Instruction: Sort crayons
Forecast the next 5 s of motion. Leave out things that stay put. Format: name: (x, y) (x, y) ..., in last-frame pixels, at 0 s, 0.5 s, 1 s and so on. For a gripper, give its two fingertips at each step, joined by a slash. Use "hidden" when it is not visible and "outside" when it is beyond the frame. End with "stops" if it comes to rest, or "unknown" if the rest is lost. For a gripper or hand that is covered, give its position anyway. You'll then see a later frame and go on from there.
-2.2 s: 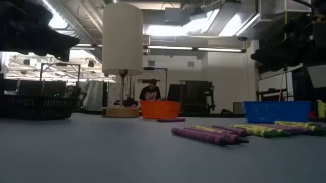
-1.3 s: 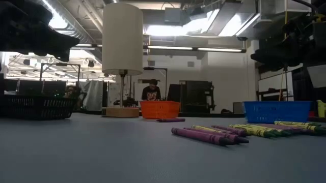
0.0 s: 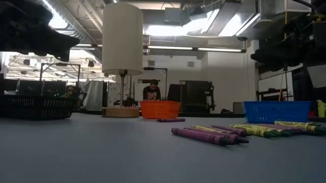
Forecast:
purple crayon: (171, 120) (171, 120) (171, 120) (171, 120) (171, 120) (171, 120) (170, 120) (169, 120) (171, 117) (190, 85) (240, 76)
robot's right gripper: (257, 50)/(253, 54) (259, 22)/(254, 29) outside/(246, 2) (196, 47)/(195, 48) (169, 79)/(167, 79) (171, 109)/(170, 108) (176, 118)/(175, 117) (176, 118)/(176, 118) (176, 112)/(176, 112) (193, 79)/(193, 79) (250, 71)/(249, 72)

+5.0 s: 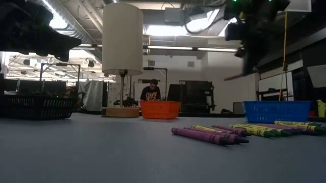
purple crayon: (240, 76) (264, 81) hidden hidden hidden hidden hidden hidden hidden hidden hidden
robot's right gripper: (250, 71)/(249, 72) (270, 76)/(270, 77) (272, 76)/(268, 77) (273, 75)/(270, 77) (278, 68)/(281, 72) (311, 60)/(316, 64) outside outside outside outside outside

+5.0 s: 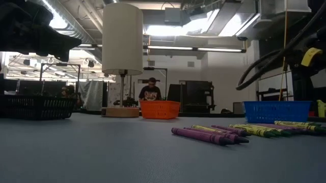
yellow crayon: hidden hidden hidden hidden hidden hidden (279, 104) (212, 98) (189, 88) (171, 81) hidden
robot's right gripper: outside outside outside outside outside outside (256, 95)/(257, 95) (179, 83)/(180, 83) (166, 69)/(167, 69) (166, 65)/(167, 65) (165, 64)/(167, 65)

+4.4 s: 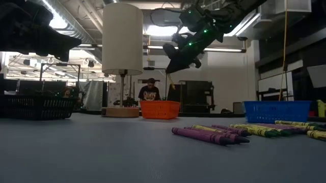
robot's left gripper: (81, 43)/(81, 43) (81, 43)/(81, 43) (81, 43)/(81, 43) (80, 12)/(78, 10) outside outside (202, 33)/(201, 27) (205, 78)/(204, 75) (205, 77)/(202, 76) (233, 62)/(230, 60) (214, 102)/(209, 101)
robot's right gripper: (167, 67)/(168, 67) (166, 65)/(167, 65) (165, 65)/(168, 66) (180, 53)/(182, 55) (201, 32)/(203, 35) (213, 41)/(214, 43) (214, 41)/(215, 43) (216, 42)/(217, 44) stops

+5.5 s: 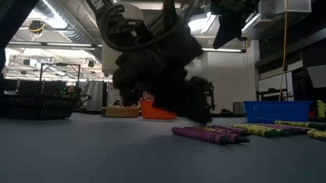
green crayon: (214, 131) (214, 131) (214, 131) (216, 131) (218, 131) (219, 130) (221, 130) (195, 119) (151, 100) (109, 86) (77, 85)
purple crayon: (231, 131) (231, 131) (235, 131) (233, 131) (235, 131) (236, 131) (237, 131) stops
robot's left gripper: (207, 123)/(201, 123) (202, 130)/(198, 130) (195, 134)/(191, 135) (205, 127)/(201, 128) (201, 129)/(196, 130) (197, 132)/(193, 132) (195, 132)/(195, 132) (194, 126)/(194, 126) (162, 81)/(161, 81) (97, 79)/(97, 79) (72, 73)/(71, 73)

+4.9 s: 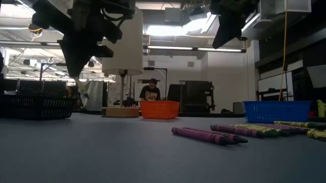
green crayon: (81, 87) (61, 79) (55, 83) (48, 87) (43, 90) (43, 91) (43, 91) hidden hidden hidden hidden
robot's left gripper: (75, 76)/(74, 76) (53, 70)/(53, 70) (38, 84)/(37, 84) (45, 83)/(42, 84) (46, 83)/(41, 84) (47, 83)/(43, 84) (48, 83)/(43, 84) (50, 84)/(45, 84) (53, 84)/(48, 85) (56, 84)/(52, 85) (57, 84)/(53, 85)
robot's right gripper: (215, 42)/(216, 44) (216, 42)/(217, 44) (215, 42)/(216, 44) (214, 41)/(215, 43) (216, 40)/(217, 43) (254, 31)/(251, 35) (291, 55)/(284, 57) outside/(321, 104) outside/(317, 105) outside/(323, 120) outside/(317, 125)

